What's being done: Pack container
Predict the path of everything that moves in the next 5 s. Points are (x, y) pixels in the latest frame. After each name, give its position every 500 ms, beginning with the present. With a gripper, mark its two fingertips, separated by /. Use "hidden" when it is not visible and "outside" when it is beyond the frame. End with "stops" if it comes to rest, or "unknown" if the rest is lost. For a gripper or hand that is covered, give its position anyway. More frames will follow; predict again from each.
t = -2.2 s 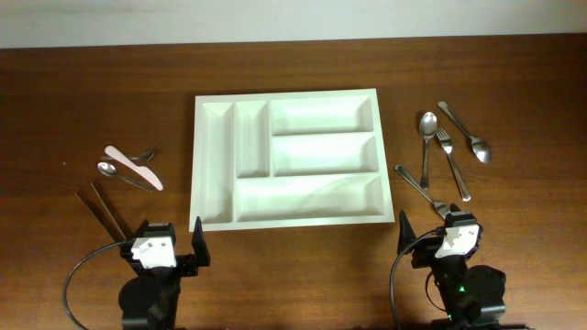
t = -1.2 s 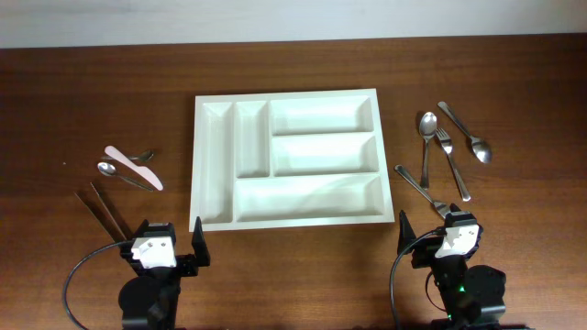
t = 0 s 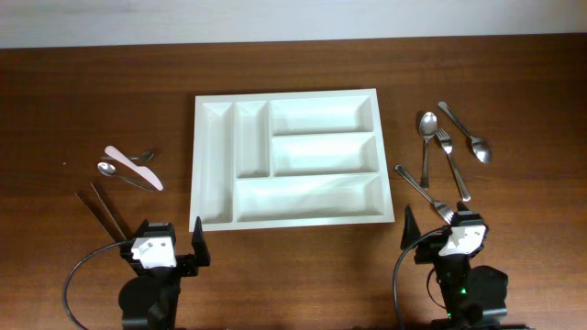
small metal fork: (453, 163) (453, 163) (453, 163) (453, 163) (453, 163) (453, 163) (453, 163) (453, 162) (451, 159) (449, 151) (445, 128)
robot's right gripper: (408, 207)/(456, 203) (444, 188)/(502, 189) (470, 131)/(529, 133) (490, 107)/(522, 124) (443, 136)/(477, 142) (444, 155)/(486, 161) (442, 148)/(480, 151) (436, 150)/(469, 152) (443, 150)/(457, 151) (448, 151)/(449, 151) (456, 132)/(456, 132)

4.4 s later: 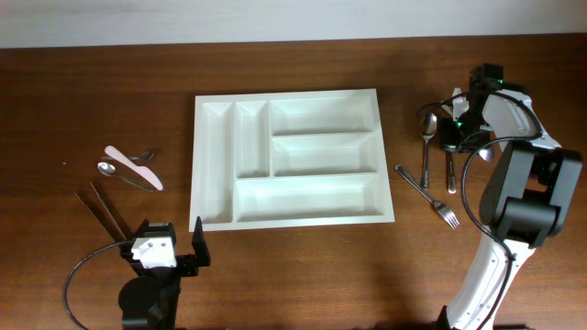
small metal fork: (449, 156) (445, 133) (423, 115) (343, 124) (330, 155) stops
robot's right gripper: (448, 150)/(449, 150) (454, 139)/(454, 139) (409, 94)/(410, 94) (330, 128)/(330, 127) (320, 167)/(323, 136) (357, 69)/(393, 46) (472, 56)/(504, 75) (486, 92)/(506, 126) (461, 97)/(464, 133) (471, 98)/(465, 129) (462, 120)/(454, 150)

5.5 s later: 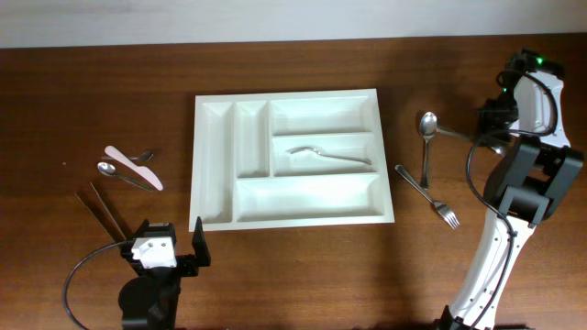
large metal spoon: (474, 139) (475, 133) (458, 101) (430, 55) (347, 76) (338, 91) (329, 105) (321, 121) (323, 129) stops
robot's right gripper: (480, 142)/(479, 144) (481, 136)/(481, 136) (471, 93)/(471, 93) (426, 43)/(427, 43) (350, 62)/(351, 63) (344, 96)/(345, 96) (330, 99)/(330, 99) (330, 115)/(330, 115) (315, 90)/(324, 102) (383, 98)/(402, 98) (405, 99)/(433, 100)

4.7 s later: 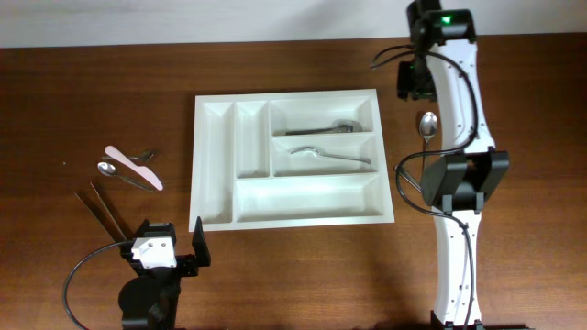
large metal spoon: (427, 148) (427, 148) (425, 148) (424, 148) (423, 145) (425, 129) (398, 90) (346, 81) (324, 99) (324, 116) (327, 115)
robot's right gripper: (408, 99)/(430, 100) (399, 119)/(426, 119) (423, 134)/(447, 137) (413, 140)/(434, 143) (422, 144)/(422, 144) (424, 123)/(425, 123) (413, 74)/(414, 74) (341, 68)/(341, 69) (340, 113)/(340, 114) (325, 90)/(332, 105) (380, 91)/(400, 90)

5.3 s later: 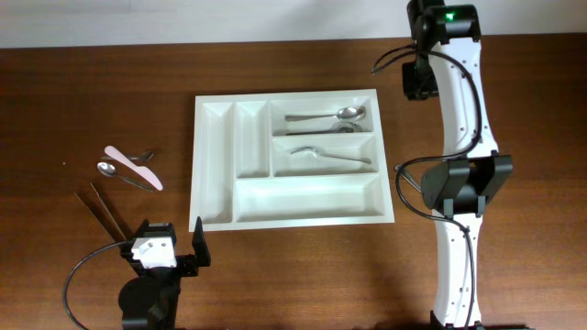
large metal fork: (427, 197) (427, 197) (427, 197) (427, 197) (427, 197) (429, 201) (436, 208) (440, 190) (440, 141) (370, 128) (334, 147)
robot's right gripper: (416, 97)/(436, 94) (433, 96)/(459, 93) (440, 175)/(463, 176) (422, 199)/(442, 201) (425, 187)/(451, 182) (424, 218)/(444, 215) (434, 208)/(434, 208) (434, 197)/(434, 197) (439, 121)/(439, 121) (338, 128)/(338, 128) (324, 150)/(324, 150)

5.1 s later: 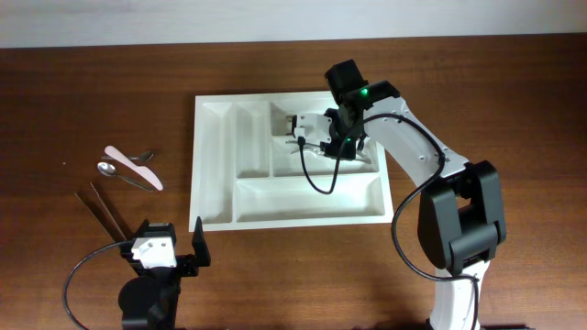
large metal fork: (327, 150) (319, 167) stops
robot's left gripper: (149, 222)/(197, 219) (149, 222)/(197, 219) (149, 222)/(197, 219) (149, 222)/(198, 219) (118, 209)/(171, 198) (75, 162)/(130, 143) (146, 169)/(189, 158) (159, 168)/(198, 156) (89, 255)/(112, 211) (89, 261)/(113, 223) (92, 244)/(115, 219)
robot's right gripper: (322, 152)/(323, 148) (319, 141)/(330, 113) (431, 84)/(476, 84) (446, 88)/(490, 94) stops

